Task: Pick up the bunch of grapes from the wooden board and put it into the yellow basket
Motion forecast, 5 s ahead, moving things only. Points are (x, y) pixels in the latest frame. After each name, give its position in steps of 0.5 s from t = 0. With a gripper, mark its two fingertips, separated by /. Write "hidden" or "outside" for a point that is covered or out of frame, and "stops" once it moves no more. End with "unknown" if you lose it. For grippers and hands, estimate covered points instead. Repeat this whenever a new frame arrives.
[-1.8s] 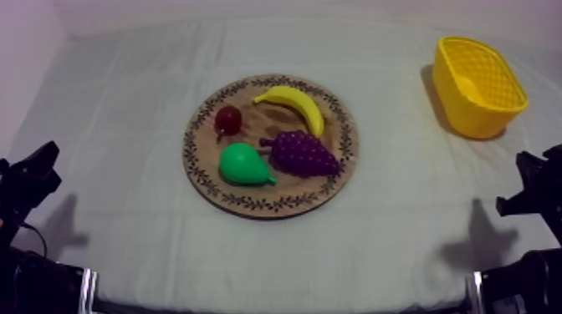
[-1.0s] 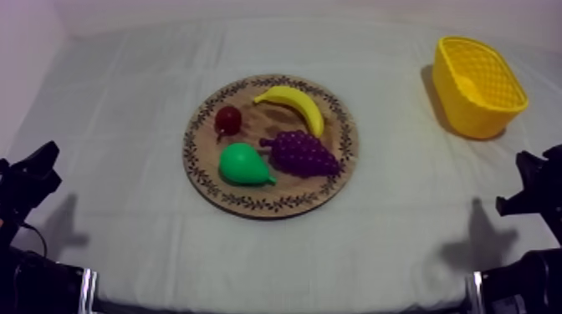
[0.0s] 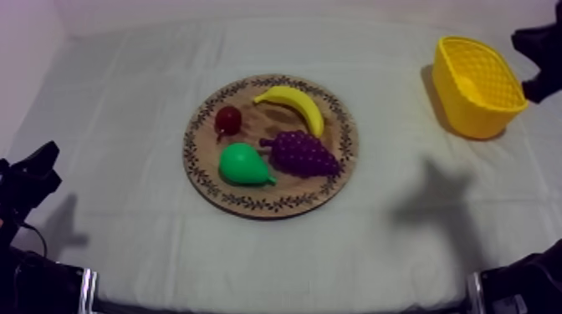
purple bunch of grapes: (302, 153) (302, 153) (302, 153) (302, 153) (302, 153) (302, 153) (302, 153) (302, 153) (302, 153) (304, 152) (320, 103)
robot's right gripper: (523, 39)/(523, 39) outside (377, 20)/(377, 20) (341, 58)/(341, 58) (320, 75)/(329, 53) (308, 109)/(328, 50) (309, 139)/(324, 84) (303, 166)/(316, 115) (295, 169)/(308, 123) (294, 165)/(303, 133) (307, 121)/(319, 89)

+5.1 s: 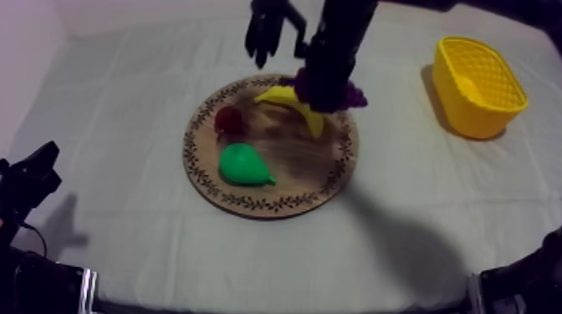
purple bunch of grapes: (324, 91) (408, 8) (511, 0) (524, 22) (493, 61) (476, 86) (472, 93) (469, 97) stops
robot's right gripper: (313, 103)/(325, 71) outside outside (509, 6)/(536, 5) (476, 51)/(503, 51) (461, 70)/(498, 71) (473, 52)/(511, 51) (530, 31)/outside (544, 72)/outside (533, 129)/(546, 126) (525, 148)/(526, 147)

